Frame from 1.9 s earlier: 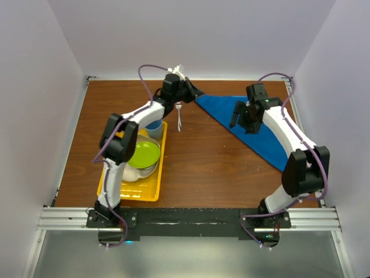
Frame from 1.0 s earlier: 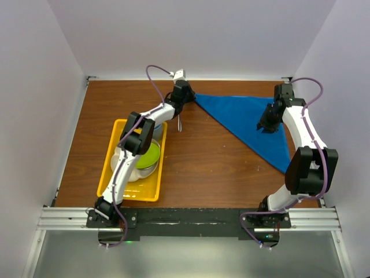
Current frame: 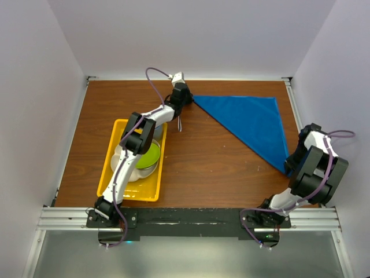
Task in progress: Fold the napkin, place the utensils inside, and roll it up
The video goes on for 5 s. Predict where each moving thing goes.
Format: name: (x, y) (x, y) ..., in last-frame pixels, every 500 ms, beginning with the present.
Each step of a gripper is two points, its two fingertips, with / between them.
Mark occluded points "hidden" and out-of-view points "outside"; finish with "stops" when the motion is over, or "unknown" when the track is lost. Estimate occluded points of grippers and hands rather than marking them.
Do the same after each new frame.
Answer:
silver fork: (179, 116) (179, 116) (179, 116) (179, 116) (179, 116) (179, 116) (179, 116) (179, 116) (179, 116) (185, 127) (213, 126)
robot's left gripper: (191, 95)/(191, 95) (191, 95)/(191, 95) (191, 94)/(191, 94) (191, 95)/(191, 95) (192, 90)/(196, 88) (173, 65)/(181, 63) (137, 135)/(146, 135) (133, 143)/(143, 143) (132, 139)/(142, 139) (135, 136)/(145, 137) (148, 139)/(157, 141)
robot's right gripper: (287, 175)/(290, 178) (292, 167)/(295, 170) (288, 174)/(291, 177) (290, 178)/(294, 182) (282, 150)/(289, 155) (225, 127)/(242, 130) (182, 118)/(198, 117) (179, 120)/(187, 118) (178, 117)/(182, 115) (183, 126)/(183, 126) (209, 125)/(209, 125)

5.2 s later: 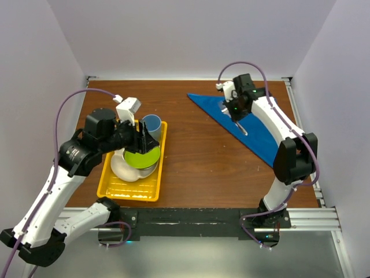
silver fork: (234, 122) (238, 127) (239, 130) (239, 131) (239, 132) (240, 134) (241, 134) (241, 134) (241, 134) (241, 134) hidden
robot's left gripper: (149, 140)/(158, 143) (148, 137)/(158, 140) (148, 136)/(159, 139) (148, 136)/(159, 138) (148, 136)/(159, 139) (148, 136)/(159, 139) (150, 137)/(160, 140) (165, 127)/(173, 128) (165, 114)/(172, 113) (158, 118)/(165, 117) (157, 122)/(165, 121)
robot's right gripper: (233, 120)/(233, 120) (240, 128)/(240, 128) (239, 131)/(239, 131) (239, 132)/(239, 132) (240, 133)/(240, 133) (240, 135)/(240, 135) (240, 124)/(251, 119) (230, 131)/(250, 133) (217, 112)/(233, 110) (193, 98)/(202, 93) (188, 101)/(194, 96)

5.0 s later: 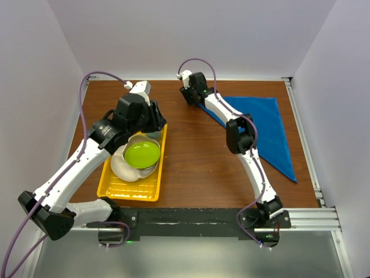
blue cloth napkin: (254, 126) (254, 126) (254, 126) (257, 128) (260, 130) stops
robot's right gripper: (188, 101)/(194, 96) (189, 98)/(190, 97) (191, 96)/(191, 96) (208, 91)/(208, 91) (235, 111)/(235, 111) (246, 121)/(246, 121) (252, 124)/(252, 124) (255, 130)/(255, 130) (256, 135)/(256, 135) (257, 139)/(258, 139) (255, 144)/(267, 147)

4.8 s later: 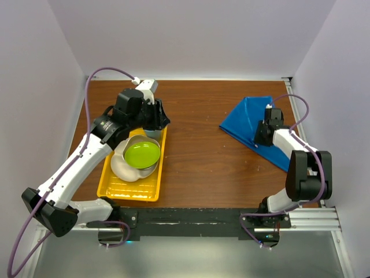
blue cloth napkin: (261, 131) (261, 131) (261, 131) (261, 131) (261, 131) (259, 131) (249, 133) (240, 136) (240, 136) (239, 131) (238, 121)
robot's left gripper: (162, 120)/(169, 121) (161, 121)/(169, 121) (162, 121)/(170, 122) (170, 125)/(177, 126) (171, 126)/(178, 127) (171, 125)/(178, 127) (171, 127)/(178, 128) (171, 127)/(178, 127) (168, 126)/(176, 127) (166, 123)/(175, 126) (164, 123)/(174, 126)
robot's right gripper: (256, 142)/(260, 143) (256, 140)/(267, 143) (251, 128)/(257, 129) (240, 126)/(250, 128) (246, 132)/(250, 133) (245, 133)/(248, 134) (225, 133)/(228, 134) (222, 136)/(230, 136) (245, 144)/(248, 145) (250, 143)/(253, 144) (251, 121)/(260, 123)

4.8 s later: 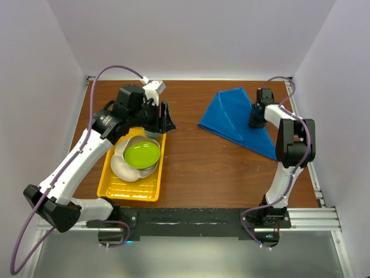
blue cloth napkin: (237, 122) (239, 120) (239, 120) (239, 120) (238, 119) (237, 119) (235, 117) (232, 115) (229, 114) stops
robot's left gripper: (165, 124)/(175, 126) (156, 126)/(166, 129) (153, 131)/(164, 135) (156, 132)/(166, 135) (157, 132)/(167, 135) (158, 133)/(168, 136) stops
robot's right gripper: (251, 126)/(255, 127) (262, 126)/(276, 134) (278, 144)/(289, 157) (280, 147)/(286, 157) (283, 149)/(286, 153) (284, 147)/(284, 147) (256, 121)/(256, 121) (233, 124)/(234, 124) (216, 118)/(217, 118) (209, 122)/(210, 122) (210, 123)/(211, 123)

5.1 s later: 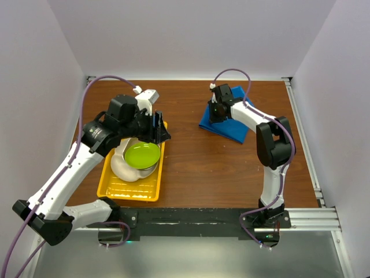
blue cloth napkin: (228, 114) (228, 114) (228, 114) (228, 114) (228, 114) (228, 114) (228, 114) (227, 115) (223, 127) (222, 134) (222, 134)
robot's left gripper: (160, 134)/(170, 136) (160, 134)/(169, 137) (159, 137)/(169, 139) (160, 135)/(169, 138) (176, 133)/(182, 135) (206, 126)/(206, 126) (209, 125)/(209, 125) (206, 126)/(206, 126) (199, 122)/(199, 122) (192, 121)/(192, 121) (189, 125)/(189, 125)
robot's right gripper: (210, 122)/(211, 122) (207, 119)/(208, 119) (204, 121)/(206, 121) (198, 115)/(205, 115) (233, 118)/(239, 120) (234, 132)/(234, 132) (228, 122)/(228, 122) (227, 125)/(227, 125) (219, 142)/(219, 142) (218, 135)/(232, 130) (215, 157)/(223, 145)

